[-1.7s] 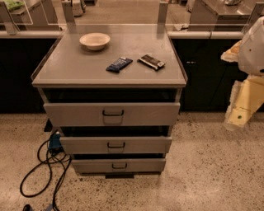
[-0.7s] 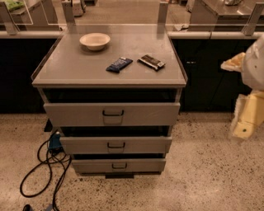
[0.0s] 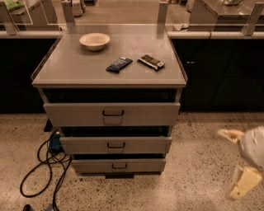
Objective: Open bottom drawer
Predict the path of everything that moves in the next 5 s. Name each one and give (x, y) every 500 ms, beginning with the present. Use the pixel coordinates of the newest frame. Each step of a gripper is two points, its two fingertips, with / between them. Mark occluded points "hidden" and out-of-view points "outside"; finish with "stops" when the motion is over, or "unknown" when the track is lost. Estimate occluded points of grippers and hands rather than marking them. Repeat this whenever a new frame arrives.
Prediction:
robot gripper with yellow fingers: (218, 132)/(231, 198) (211, 155)/(221, 204) (204, 178)/(211, 209) (195, 193)/(203, 209) (186, 209)/(194, 209) (185, 209)/(191, 209) (181, 205)/(184, 209) (178, 198)/(177, 209) (174, 200)/(171, 209) (171, 202)/(165, 209) (170, 195)/(161, 209)

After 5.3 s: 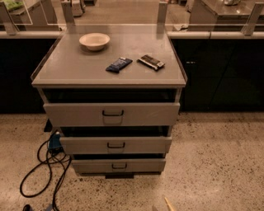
robot gripper with yellow fingers: (165, 197)/(155, 209) (157, 186)/(145, 209) (158, 172)/(147, 209) (165, 164)/(153, 200) (172, 157)/(158, 189) (175, 151)/(159, 182) (175, 151)/(160, 181) (166, 156)/(153, 188) (160, 157)/(149, 189) (154, 156)/(145, 188) (153, 154)/(144, 182)

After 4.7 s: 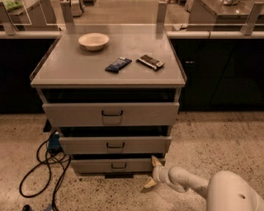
robot gripper with yellow fingers: (153, 156)/(144, 187) (153, 153)/(144, 180) (149, 152)/(140, 176) (150, 152)/(141, 176) (151, 153)/(142, 180) (152, 156)/(143, 185) (153, 158)/(145, 190) (153, 158)/(145, 184) (153, 158)/(146, 177) (152, 159)/(147, 172) (151, 161)/(148, 171)

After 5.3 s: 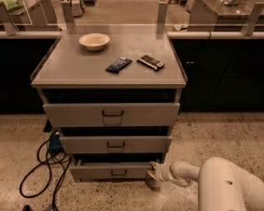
grey drawer with black handle: (118, 167) (118, 169) (118, 171) (118, 173) (118, 176) (118, 178) (118, 180) (119, 183) stops
robot gripper with yellow fingers: (151, 162)/(148, 171) (149, 165)/(147, 173) (149, 168)/(147, 175) (149, 171)/(147, 179) (151, 175)/(148, 184) (152, 180)/(148, 189) (152, 183)/(148, 192) (152, 188)/(149, 197) (152, 189)/(148, 198) (152, 189)/(147, 200) (152, 188)/(145, 206)

